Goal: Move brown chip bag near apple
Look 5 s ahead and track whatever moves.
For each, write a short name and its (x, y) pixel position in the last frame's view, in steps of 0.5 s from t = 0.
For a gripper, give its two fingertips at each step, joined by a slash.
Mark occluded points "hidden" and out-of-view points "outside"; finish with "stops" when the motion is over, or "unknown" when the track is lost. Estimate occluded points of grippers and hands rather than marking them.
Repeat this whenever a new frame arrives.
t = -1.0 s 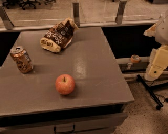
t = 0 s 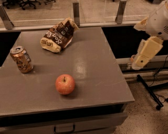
brown chip bag: (59, 36) (59, 36) (59, 36) (59, 36) (59, 36) (59, 36) (59, 36) (59, 36) (59, 36) (59, 34) (63, 32)
robot gripper: (135, 68)/(134, 27) (110, 53)/(116, 23) (90, 40)/(98, 26) (81, 30)/(86, 23) (79, 29)/(84, 23) (77, 31)/(81, 25) (71, 34)/(76, 27) (67, 35)/(70, 28) (62, 34)/(66, 27) (64, 31)/(66, 29) (70, 27)/(71, 26)

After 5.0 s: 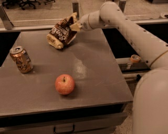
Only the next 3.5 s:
brown chip bag: (63, 32) (71, 34) (76, 40) (80, 47) (81, 52) (81, 55) (81, 57) (81, 59)
robot gripper: (70, 27)/(71, 26) (78, 30)/(79, 29) (83, 38)/(85, 36) (88, 43)/(89, 41) (89, 49)/(91, 46) (88, 52)/(90, 49) (86, 50)/(90, 46) (85, 48)/(90, 44)

